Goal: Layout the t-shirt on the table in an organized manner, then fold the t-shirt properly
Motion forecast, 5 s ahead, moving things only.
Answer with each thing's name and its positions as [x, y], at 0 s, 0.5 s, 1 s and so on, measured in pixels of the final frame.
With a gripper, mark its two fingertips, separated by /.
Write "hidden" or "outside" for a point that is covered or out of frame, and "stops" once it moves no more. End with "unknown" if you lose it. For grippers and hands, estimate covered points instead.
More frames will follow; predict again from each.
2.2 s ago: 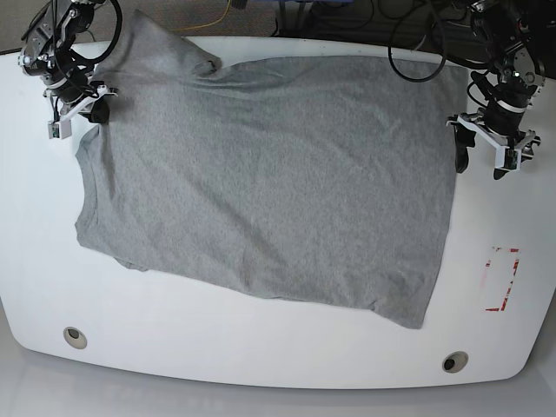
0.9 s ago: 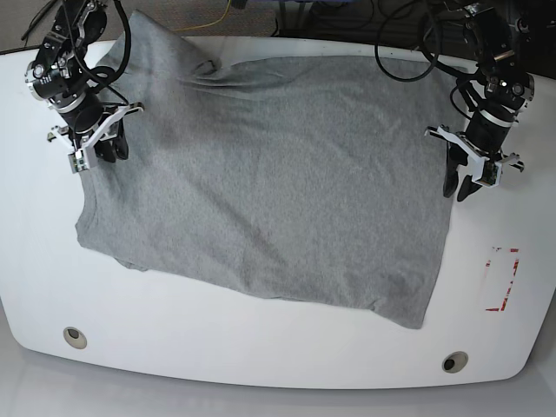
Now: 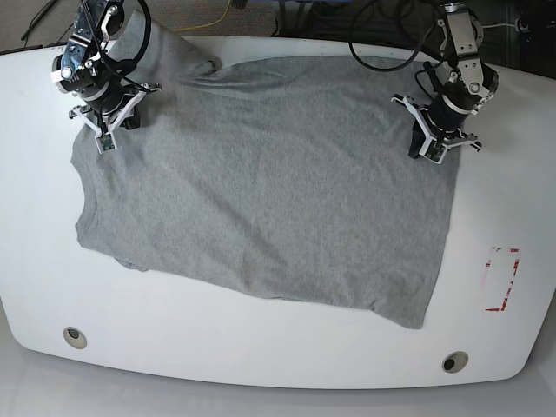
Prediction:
grey t-shirt: [275, 173] [275, 192] [274, 211] [274, 221] [273, 221] [273, 221] [273, 221] [273, 221] [273, 221] [272, 220] [270, 215]
robot's left gripper: [414, 159]/[413, 159] [414, 181]/[414, 181] [414, 212]/[414, 211] [413, 222]/[413, 222] [429, 229]/[429, 229] [446, 238]/[419, 225] [444, 222]/[417, 208] [443, 217]/[416, 203] stops
robot's right gripper: [137, 128]/[136, 128] [141, 153]/[140, 153] [138, 182]/[138, 182] [144, 202]/[144, 202] [117, 194]/[93, 198] [116, 147]/[84, 150] [128, 115]/[97, 114] [141, 98]/[113, 95] [151, 104]/[127, 104] [152, 104]/[150, 104] [134, 91]/[132, 91]

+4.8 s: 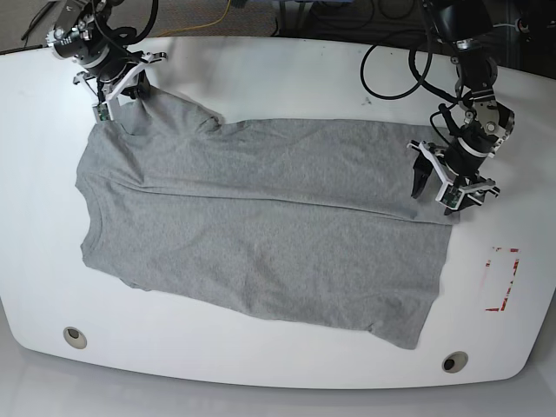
robot's right gripper: [142, 96]/[140, 97] [134, 108]/[132, 108] [132, 148]/[130, 148] [152, 170]/[151, 170] [173, 194]/[171, 194] [192, 208]/[160, 208] [151, 204]/[114, 208] [156, 187]/[124, 192] [171, 187]/[158, 191] [154, 194]/[154, 194] [145, 187]/[145, 187]

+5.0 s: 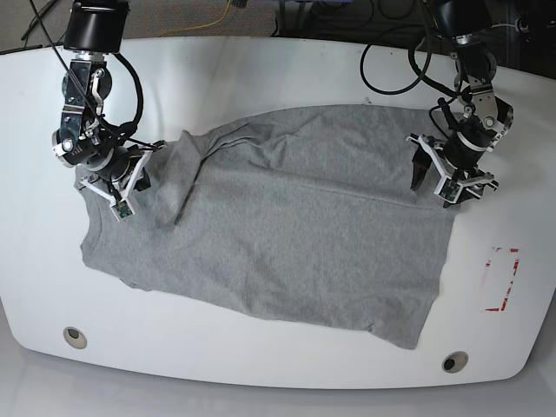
robot's right gripper: [145, 187]/[145, 187] [176, 176]/[176, 176] [221, 191]/[221, 191] [227, 214]/[227, 214] [166, 206]/[134, 213] [168, 208]/[143, 203] [177, 200]/[156, 194] [198, 198]/[177, 191] [220, 200]/[198, 194] [233, 203]/[212, 198] [225, 212]/[216, 210]

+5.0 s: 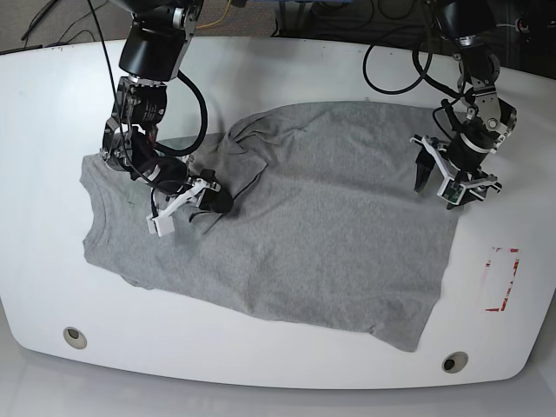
robot's right gripper: [225, 212]/[216, 210] [216, 212]/[213, 212] [221, 217]/[194, 216] [250, 241]/[220, 255] [249, 235]/[221, 255] [243, 237]/[215, 252] [233, 240]/[217, 248] [224, 243]/[223, 244] [220, 241]/[219, 242] [160, 213]/[159, 213] [133, 147]/[132, 148]

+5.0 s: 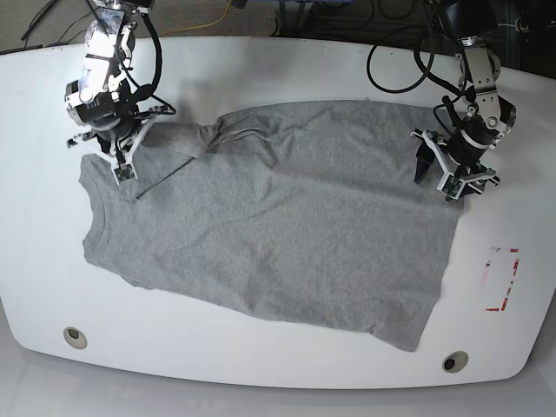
grey t-shirt: [281, 215] [279, 213] [275, 206] [271, 193] [269, 187] stops
robot's left gripper: [445, 201]/[420, 187] [444, 200]/[419, 186] [444, 201]/[419, 187] [444, 201]/[418, 187] [445, 204]/[419, 190] [445, 205]/[419, 190] [445, 205]/[419, 190] [444, 203]/[418, 189] [443, 209]/[417, 195] [436, 221]/[409, 207] [474, 227]/[445, 221]
robot's right gripper: [133, 147]/[132, 148] [137, 110]/[136, 110] [123, 86]/[122, 86] [116, 62]/[115, 62] [132, 50]/[131, 50] [144, 47]/[113, 49] [138, 53]/[100, 55] [110, 80]/[73, 82] [92, 138]/[56, 137] [86, 156]/[54, 148] [72, 169]/[49, 156]

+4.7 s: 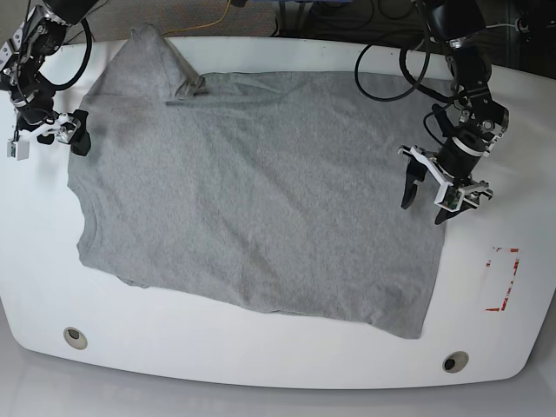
robot's left gripper: [439, 224]/[410, 212] [485, 222]/[457, 220] [507, 199]/[481, 200] [511, 185]/[484, 185] [510, 173]/[483, 173] [511, 170]/[483, 170] [510, 163]/[483, 163] [508, 155]/[481, 155] [514, 129]/[488, 131] [499, 112]/[473, 111] [482, 120]/[455, 116]
robot's right gripper: [82, 157]/[52, 146] [72, 163]/[49, 151] [76, 119]/[52, 107] [94, 91]/[70, 80] [113, 101]/[88, 91] [120, 110]/[96, 100] [119, 106]/[102, 99] [120, 100]/[119, 100] [119, 101]/[118, 101] [123, 101]/[122, 101] [126, 102]/[125, 102]

